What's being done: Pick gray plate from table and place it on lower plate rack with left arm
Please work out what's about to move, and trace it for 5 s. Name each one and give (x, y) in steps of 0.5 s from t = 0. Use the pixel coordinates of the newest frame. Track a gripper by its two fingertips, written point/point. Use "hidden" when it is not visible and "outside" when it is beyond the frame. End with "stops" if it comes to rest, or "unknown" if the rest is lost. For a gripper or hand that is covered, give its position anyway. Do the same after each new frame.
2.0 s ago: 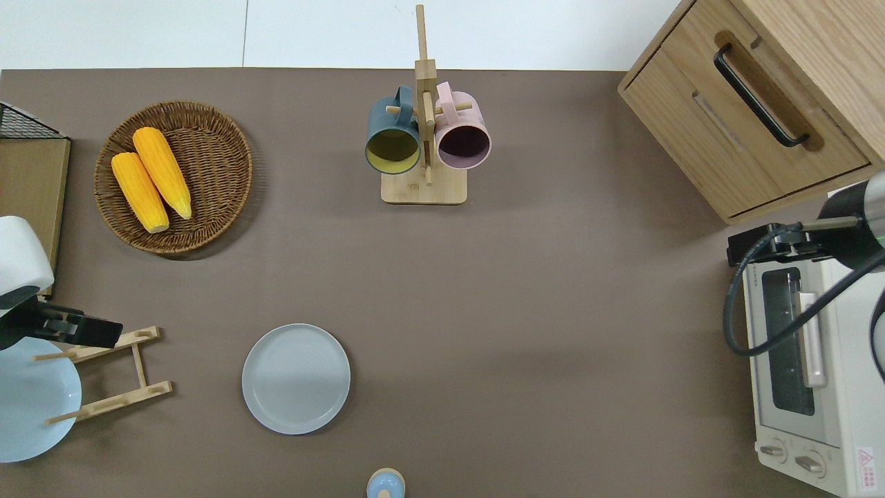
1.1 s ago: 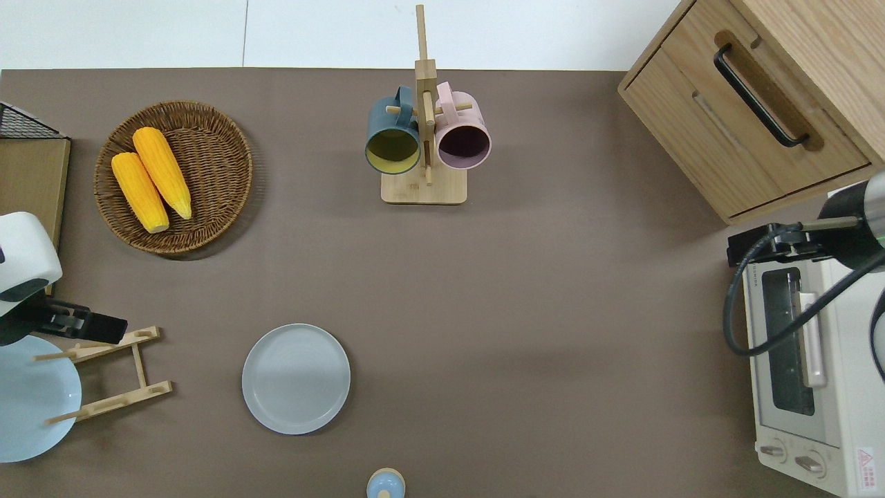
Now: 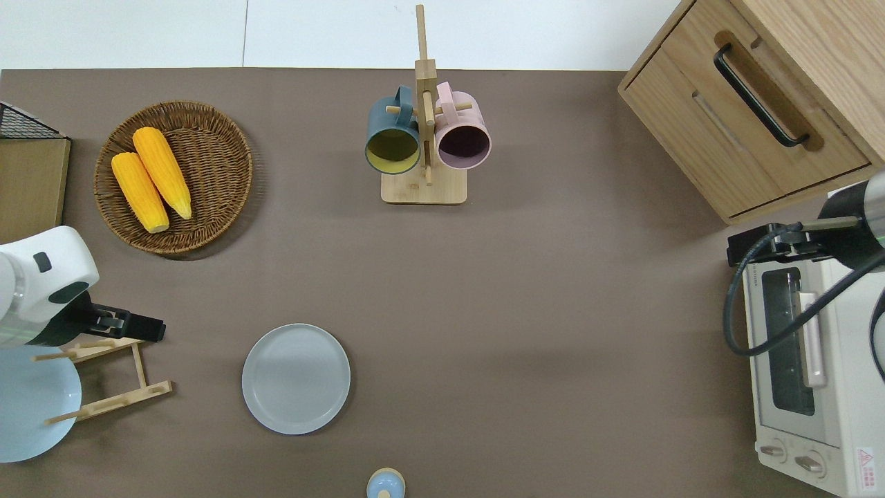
gray plate: (296, 379) (296, 379) (296, 379) (297, 379) (300, 378) (303, 377) (307, 375) (306, 375) (297, 375) (276, 376) (255, 377)
left gripper: (163, 331)/(160, 333) (214, 350)/(211, 352) (246, 366)/(244, 367) (263, 374)/(260, 375) (272, 372)/(270, 373) (282, 370)/(279, 372) (285, 369)/(282, 372) (282, 370)/(279, 373) (269, 372)/(266, 373) (240, 371)/(237, 373) (212, 370)/(208, 372)

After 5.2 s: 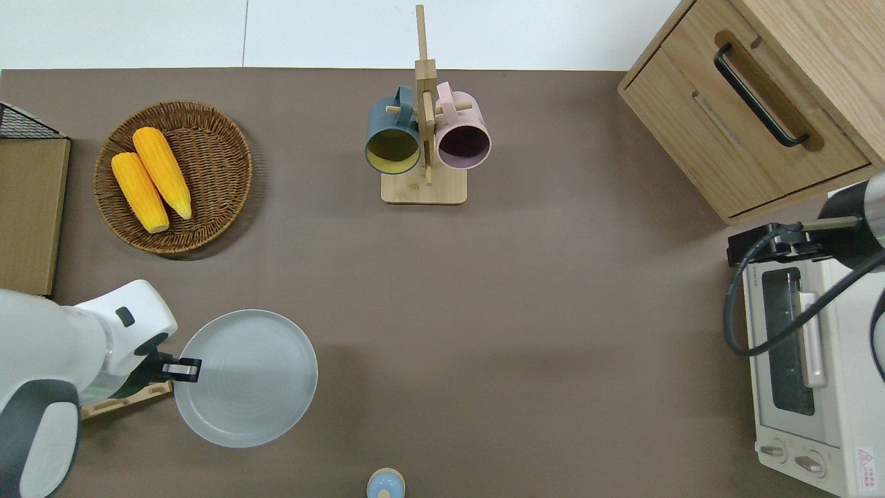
gray plate: (246, 378) (183, 384) (119, 391) (66, 401) hidden hidden hidden hidden hidden hidden hidden
left gripper: (201, 369)/(196, 372) (149, 375)/(145, 378) (97, 380)/(93, 384) (48, 381)/(45, 385) (57, 365)/(55, 369) (78, 348)/(75, 352) (101, 340)/(98, 344) (107, 339)/(104, 343) (108, 337)/(105, 342) (111, 335)/(107, 340) (113, 332)/(108, 339)

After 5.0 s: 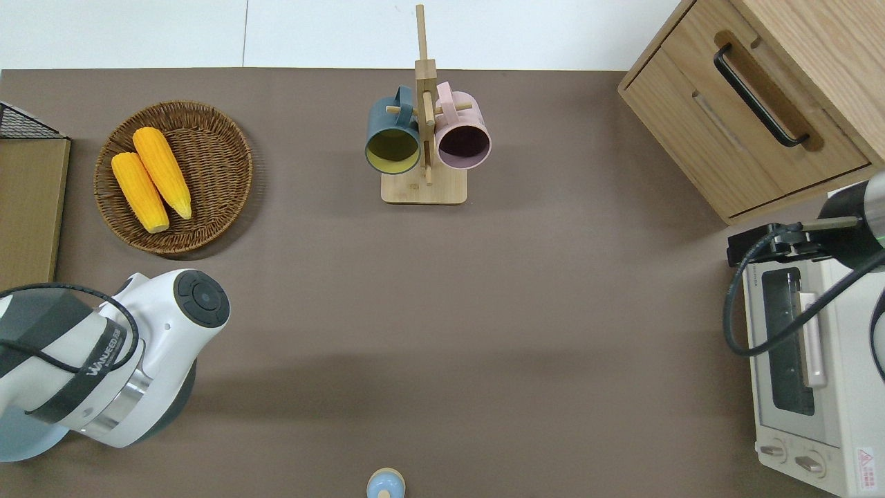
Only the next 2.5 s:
left gripper: (113, 332)/(108, 339) (117, 328)/(109, 339) (133, 312)/(127, 324) (168, 301)/(164, 310) (185, 299)/(181, 306) (198, 297)/(194, 303)

